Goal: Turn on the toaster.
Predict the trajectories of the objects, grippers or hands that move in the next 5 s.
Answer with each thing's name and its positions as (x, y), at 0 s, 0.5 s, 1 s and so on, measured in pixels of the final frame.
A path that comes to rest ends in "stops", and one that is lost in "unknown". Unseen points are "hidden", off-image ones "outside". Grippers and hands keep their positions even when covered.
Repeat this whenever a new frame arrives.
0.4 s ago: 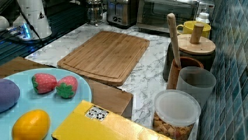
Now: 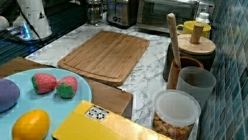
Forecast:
black toaster lever: (114, 3) (114, 3) (114, 3) (114, 3) (114, 3) (114, 3) (114, 3) (114, 3) (114, 4) (114, 6) (114, 8)

